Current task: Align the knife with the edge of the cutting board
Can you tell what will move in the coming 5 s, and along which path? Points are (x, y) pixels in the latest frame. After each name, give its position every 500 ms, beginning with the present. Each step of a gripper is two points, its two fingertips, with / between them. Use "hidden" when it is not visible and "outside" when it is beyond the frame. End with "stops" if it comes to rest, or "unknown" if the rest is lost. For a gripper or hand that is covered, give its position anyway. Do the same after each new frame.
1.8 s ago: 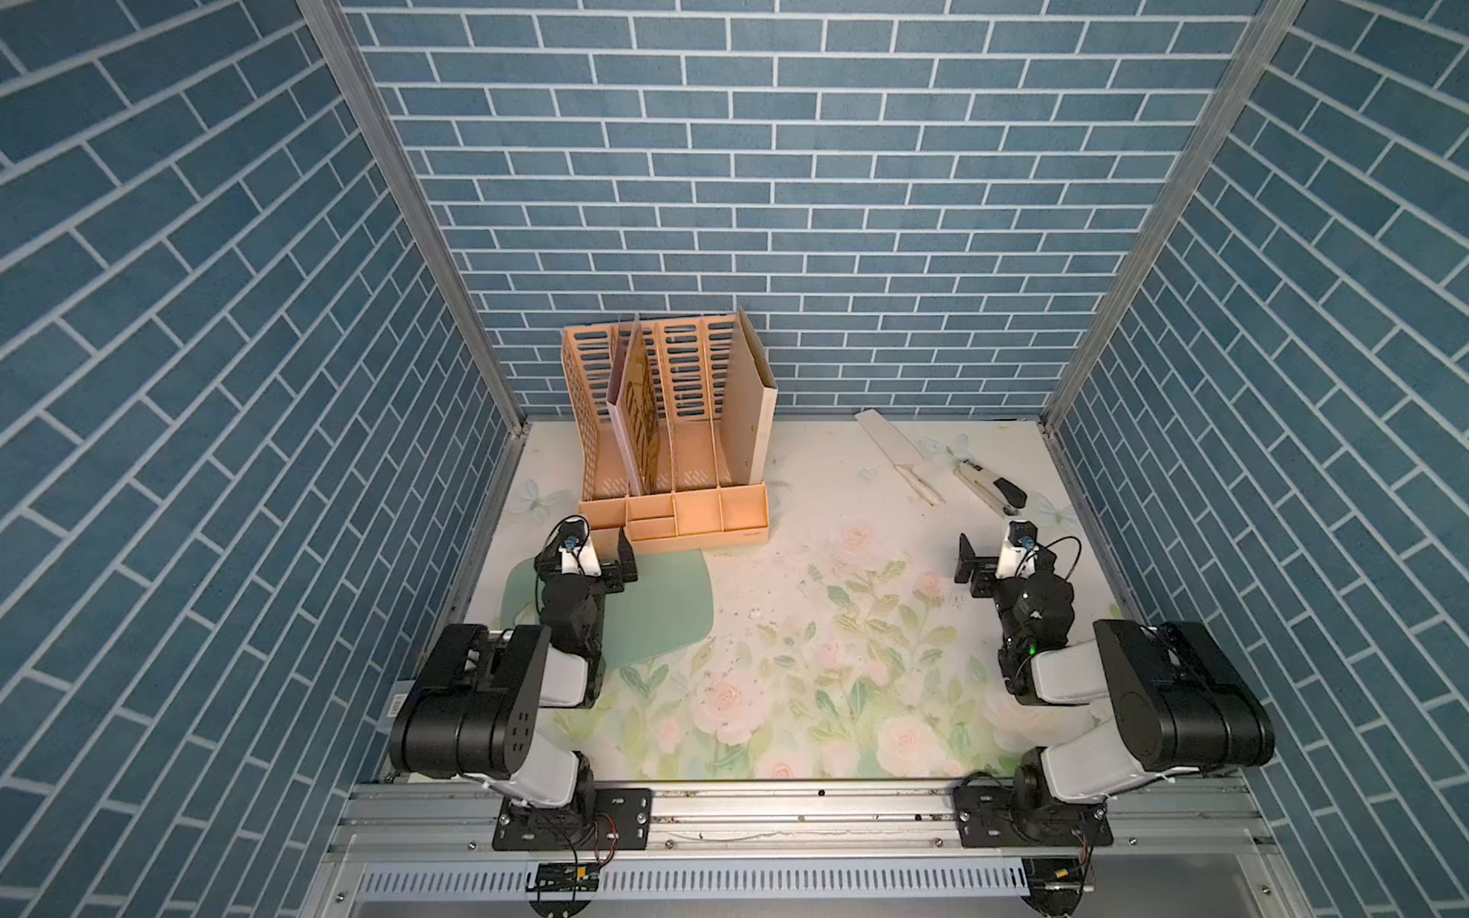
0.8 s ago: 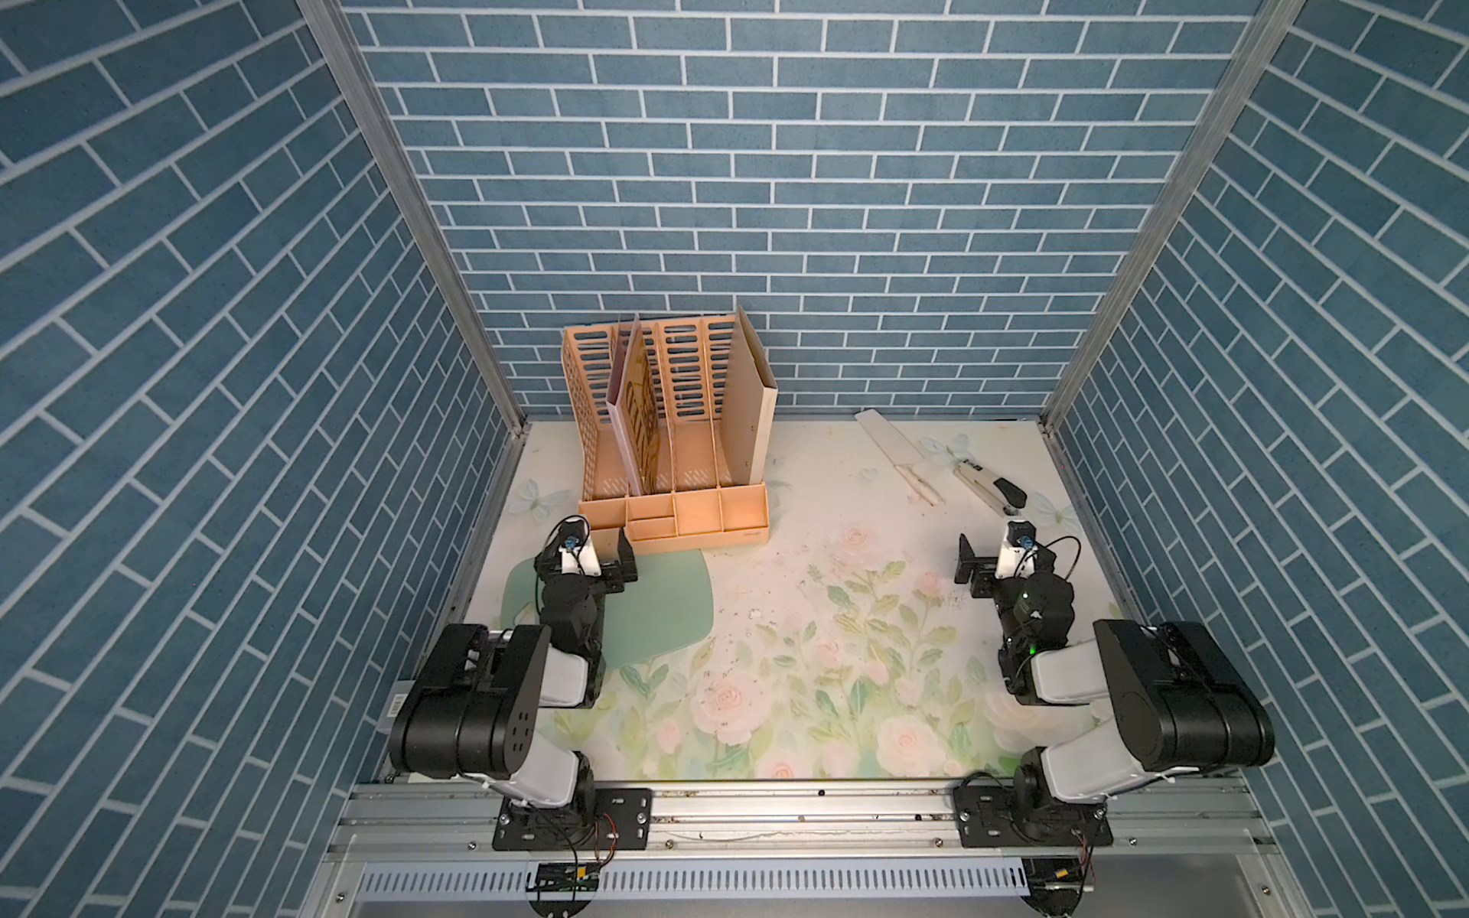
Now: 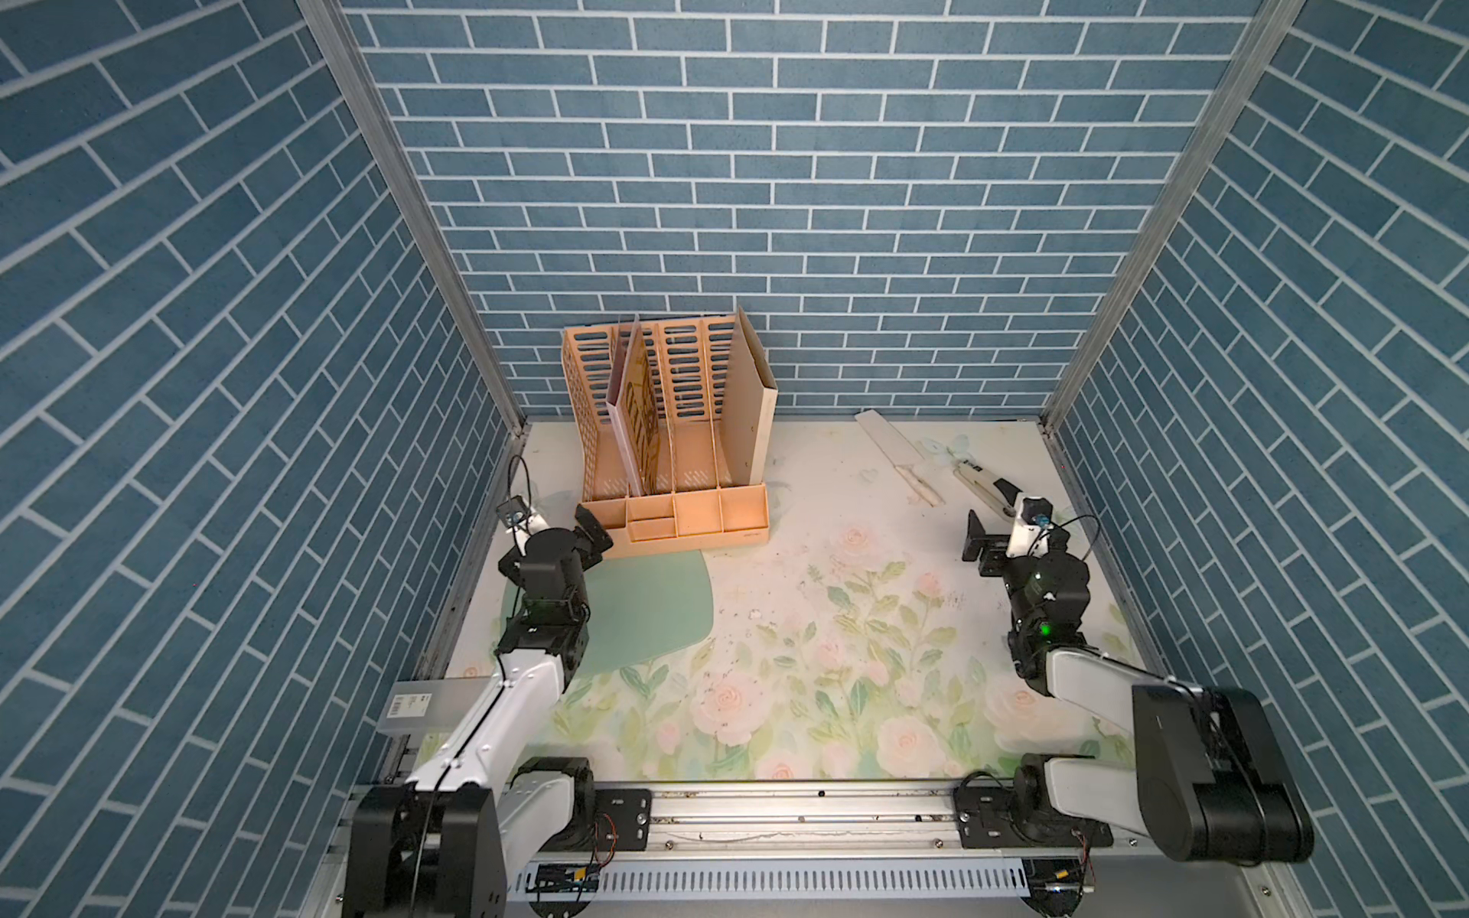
green cutting board: (608, 610) (608, 610) (608, 610) (608, 610) (608, 610) (608, 610) (608, 610) (608, 610) (611, 610) (622, 608) (638, 607)
robot's left gripper: (525, 538)/(580, 507) (514, 585)/(566, 544) (552, 604)/(602, 568) (557, 606)/(607, 573) (541, 601)/(591, 567) (519, 614)/(564, 572) (533, 621)/(575, 578) (533, 618)/(571, 574) (535, 614)/(573, 571) (539, 610)/(577, 569) (569, 603)/(610, 567)
robot's right gripper: (973, 513)/(1034, 514) (1065, 543)/(1098, 589) (973, 532)/(1009, 561) (839, 574)/(877, 579) (765, 583)/(805, 584) (745, 591)/(786, 591) (724, 592)/(766, 593) (698, 583)/(741, 586) (667, 603)/(710, 602) (666, 605)/(710, 602) (692, 612)/(738, 610)

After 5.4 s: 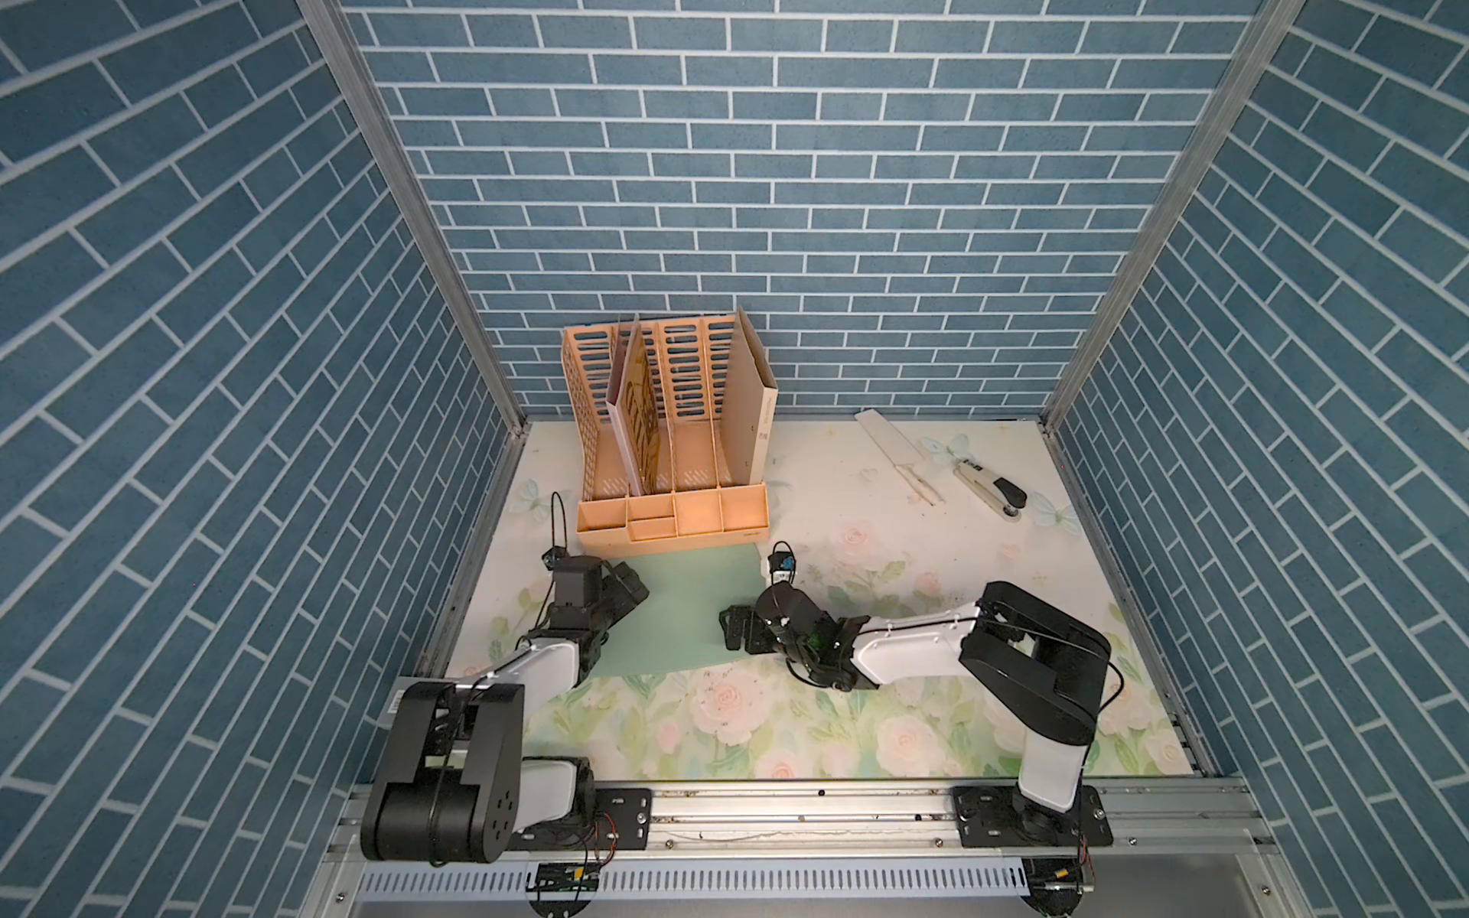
green cutting board: (666, 610) (709, 613) (744, 617) (759, 620) (774, 622) (783, 625) stops
robot's left gripper: (596, 609)/(638, 576) (641, 612)/(685, 584) (678, 611)/(724, 588) (690, 611)/(736, 588) (705, 620)/(752, 598) (710, 628)/(759, 608) (696, 601)/(746, 582) (674, 624)/(723, 602) (680, 630)/(727, 609) (686, 619)/(732, 599) (686, 619)/(732, 598)
robot's right gripper: (719, 618)/(767, 616) (762, 635)/(812, 634) (796, 647)/(849, 648) (809, 648)/(862, 650) (829, 641)/(881, 649) (840, 633)/(891, 645) (858, 603)/(909, 616) (845, 595)/(893, 608) stops

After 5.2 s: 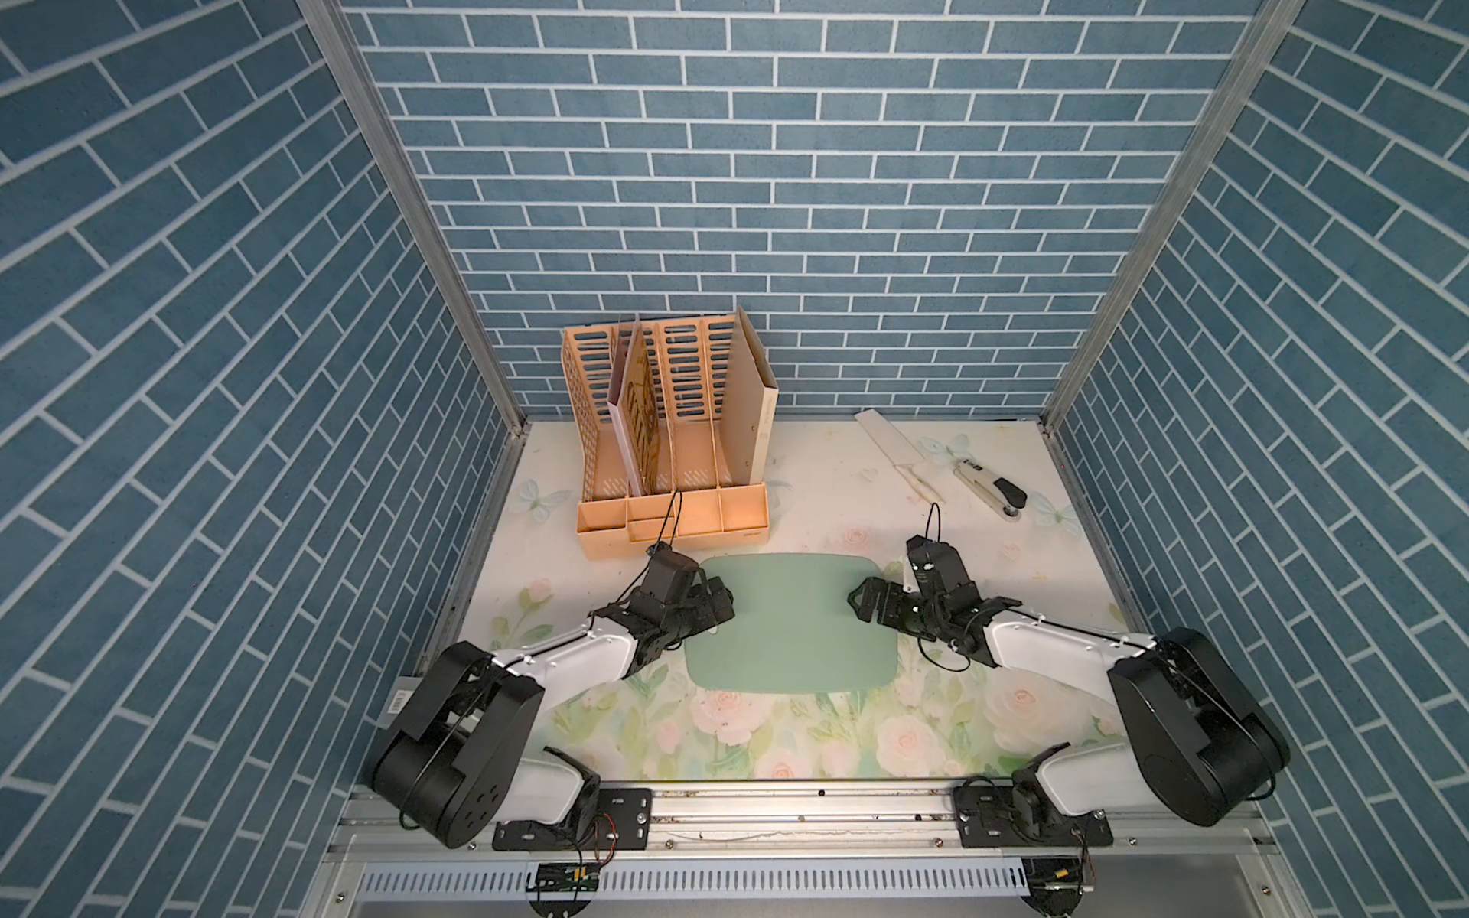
white cleaver knife: (897, 457) (897, 457) (897, 457) (897, 457) (897, 457) (894, 456) (892, 458) (905, 482) (936, 550) (931, 601) (916, 603)
robot's left gripper: (687, 618)/(732, 597) (689, 603)/(736, 584) (686, 601)/(735, 582) (645, 579)/(698, 559) (626, 580)/(683, 565) (625, 584)/(682, 569) (625, 588)/(682, 573) (627, 582)/(685, 571) stops
robot's right gripper: (849, 599)/(893, 614) (847, 586)/(892, 602) (850, 585)/(897, 601) (902, 498)/(948, 516) (903, 488)/(951, 489) (892, 483)/(929, 482) (883, 484)/(898, 483) (894, 498)/(903, 498) (931, 594)/(942, 595) (926, 637)/(938, 638) (910, 635)/(921, 637)

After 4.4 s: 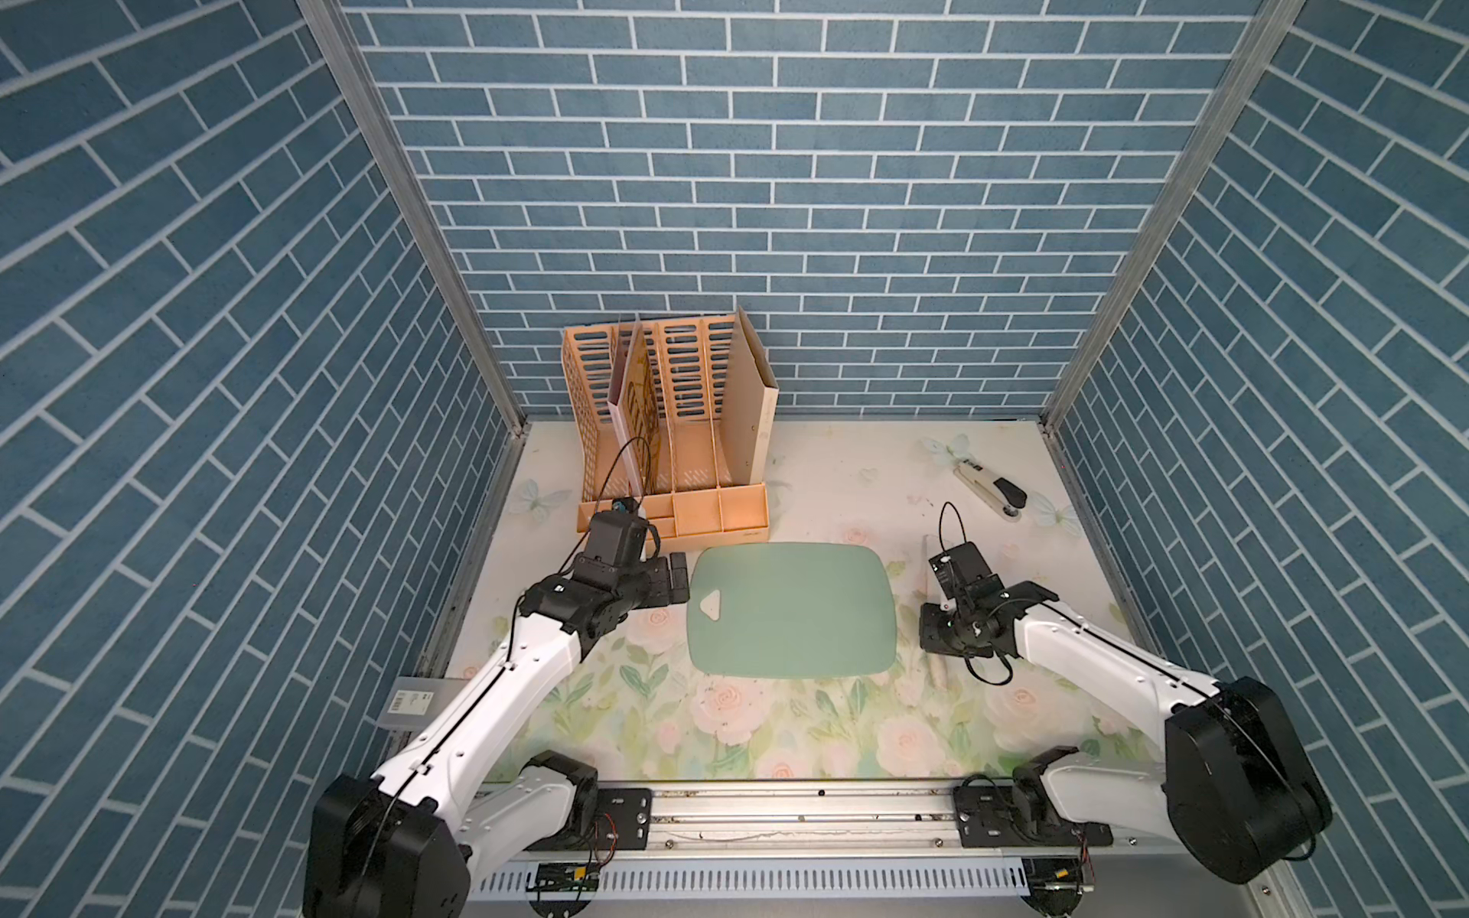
white cleaver knife: (934, 601) (920, 601) (900, 608) (884, 620) (874, 630) (874, 638) (874, 641) stops
robot's right gripper: (928, 636)/(940, 638) (913, 634)/(924, 636) (893, 642)/(904, 643) (865, 658)/(876, 658) (860, 670)/(872, 670) (864, 675)/(875, 676) (861, 681)/(872, 681) stops

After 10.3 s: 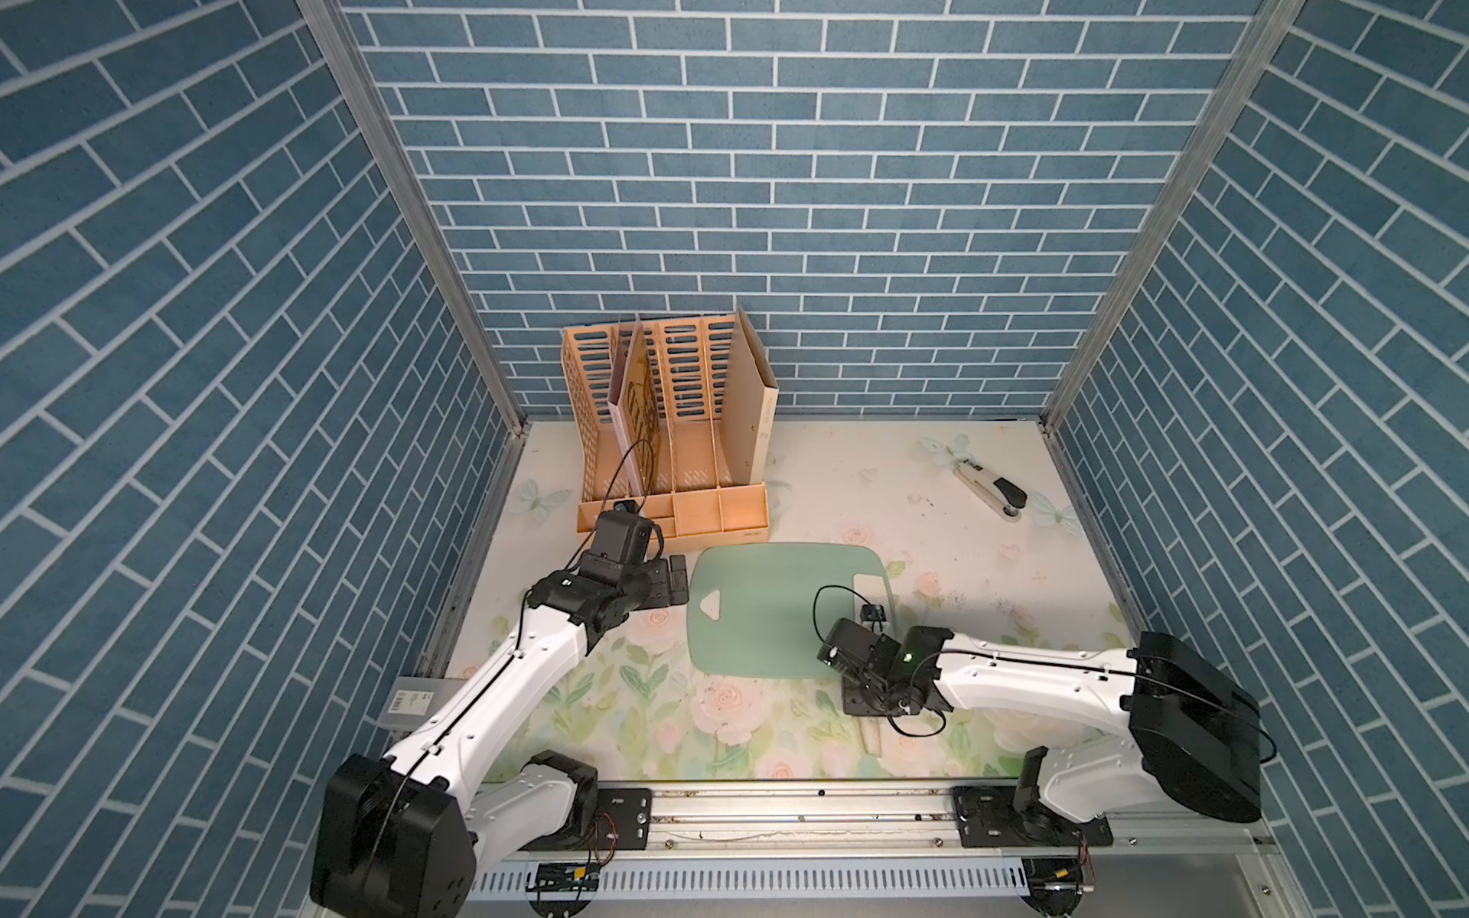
robot's left gripper: (622, 580)/(682, 574) (623, 581)/(682, 575) (622, 581)/(682, 575) (622, 581)/(682, 575) (622, 581)/(682, 575) (622, 581)/(682, 575) (623, 580)/(682, 574) (623, 580)/(682, 574) (623, 580)/(682, 574) (574, 532)/(636, 514) (567, 558)/(626, 548)
robot's right gripper: (858, 695)/(870, 695) (864, 695)/(876, 695) (864, 695)/(876, 695) (864, 695)/(876, 695) (864, 694)/(876, 694) (864, 693)/(876, 694) (859, 694)/(880, 694) (855, 694)/(886, 694) (850, 678)/(889, 680) (953, 517)/(1023, 524) (1008, 571)/(1069, 587)

